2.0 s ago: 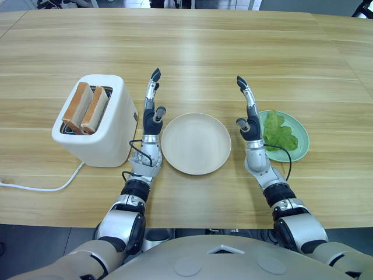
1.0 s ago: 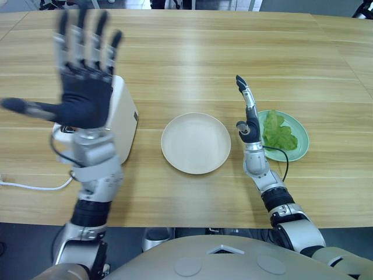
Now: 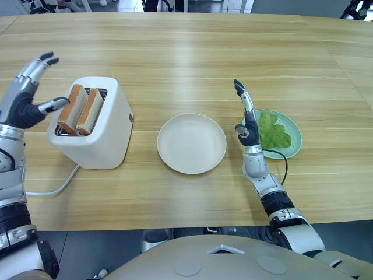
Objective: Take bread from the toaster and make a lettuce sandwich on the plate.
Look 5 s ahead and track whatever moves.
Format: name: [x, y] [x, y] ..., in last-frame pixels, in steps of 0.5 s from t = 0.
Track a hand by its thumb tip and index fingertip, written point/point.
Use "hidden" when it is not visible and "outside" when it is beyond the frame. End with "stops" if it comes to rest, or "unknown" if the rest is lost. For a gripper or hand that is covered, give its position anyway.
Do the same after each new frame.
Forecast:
slice of bread: [75, 112] [75, 112] [75, 112] [74, 112] [74, 110] [75, 110] [79, 107] [79, 103] [90, 86] [101, 68] [112, 51]
slice of bread: [91, 113] [91, 113] [91, 113] [91, 113] [91, 113] [93, 112] [96, 111] stops
white toaster: [91, 123] [91, 123] [91, 123] [91, 123] [92, 123] [93, 122] [97, 121] [99, 120] stops
left robot hand: [68, 101]/[52, 53] [62, 103]/[40, 69] [71, 115]/[50, 83] [73, 117]/[58, 85] [69, 114]/[60, 83] [71, 113]/[64, 83] [76, 110]/[69, 83] [75, 99]/[68, 86] [74, 79]/[71, 63] [74, 59]/[74, 41] [74, 38]/[78, 19]
right robot hand: [237, 127]/[235, 80] [236, 129]/[233, 83] [235, 130]/[232, 84] [234, 130]/[231, 85] [233, 130]/[230, 85] [233, 130]/[230, 85] [233, 130]/[230, 85] [233, 130]/[231, 85] [240, 127]/[241, 82] [247, 124]/[250, 80] [254, 121]/[260, 78]

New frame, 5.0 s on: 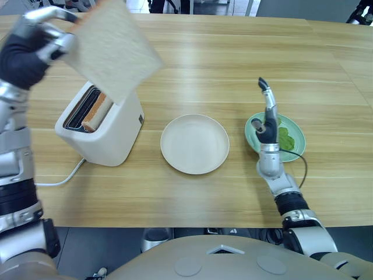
slice of bread: [112, 51] [154, 98] [195, 145] [195, 152] stops
slice of bread: [99, 111] [97, 111] [96, 111] [96, 111] [86, 114] hidden hidden [86, 114] [87, 116] [88, 114] [89, 113]
green lettuce leaf: [276, 134] [276, 132] [276, 131] [278, 131] [272, 127] [236, 129] [211, 138] [188, 148] stops
white toaster: [100, 120] [99, 120] [98, 120] [98, 120] [93, 121] [92, 122] stops
left robot hand: [74, 38]/[78, 19] [132, 83]/[136, 71] [191, 128]/[194, 124] [194, 128]/[196, 120] [184, 102]/[192, 82] [120, 105]/[149, 53] [93, 111]/[105, 65] [77, 117]/[62, 87] [88, 122]/[76, 94] [88, 119]/[78, 98] [87, 116]/[80, 102]
right robot hand: [254, 121]/[260, 78] [260, 130]/[272, 100] [267, 139]/[283, 122] [274, 138]/[280, 127] [268, 131]/[275, 118] [233, 137]/[238, 122] [210, 145]/[213, 131] [191, 154]/[190, 142] [183, 177]/[179, 138] stops

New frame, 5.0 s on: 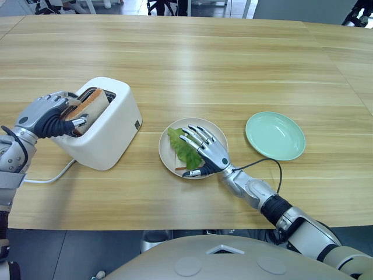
slice of bread: [89, 113] [85, 106] [78, 95] [57, 76] [126, 81] [184, 123] [195, 131] [196, 151] [195, 152] [193, 149] [192, 148]
left robot hand: [87, 116]/[80, 102] [81, 104]/[73, 92] [69, 87]/[60, 76] [41, 66]/[29, 56] [108, 67]/[105, 54] [181, 107]/[180, 97] [192, 114]/[192, 107] [194, 135]/[192, 128] [193, 136]/[191, 130] [192, 133]/[189, 127] [188, 112]/[188, 99]
right robot hand: [183, 175]/[180, 136] [185, 173]/[182, 134] [186, 170]/[185, 131] [199, 155]/[206, 111] [219, 142]/[235, 99] [218, 151]/[232, 104] [202, 176]/[206, 130] [199, 184]/[200, 143] [196, 180]/[196, 144] stops

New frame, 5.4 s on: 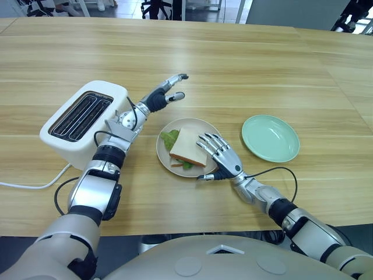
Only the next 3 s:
slice of bread: [189, 151] [191, 150] [191, 149] [191, 142] [189, 127] [188, 111] [191, 105]
slice of bread: [191, 147] [193, 146] [194, 146] [193, 139] [190, 124] [190, 109] [193, 103]
green lettuce leaf: [182, 148] [184, 146] [185, 146] [184, 139] [183, 124] [183, 108] [186, 101]
beige plate: [190, 148] [193, 146] [194, 146] [192, 138] [190, 123] [190, 108] [194, 103]
white toaster: [91, 127] [93, 125] [94, 125] [95, 126] [95, 127] [96, 125] [98, 123]
left robot hand: [184, 95]/[188, 76] [171, 145]/[179, 132] [171, 198]/[179, 192] [178, 192]/[184, 187] [183, 166]/[184, 159] [183, 147]/[187, 133] [180, 149]/[195, 126]
right robot hand: [197, 178]/[197, 142] [215, 150]/[212, 139] [216, 195]/[213, 192] [207, 185]/[204, 182] [199, 160]/[196, 155] [203, 141]/[198, 128] [214, 135]/[205, 111]

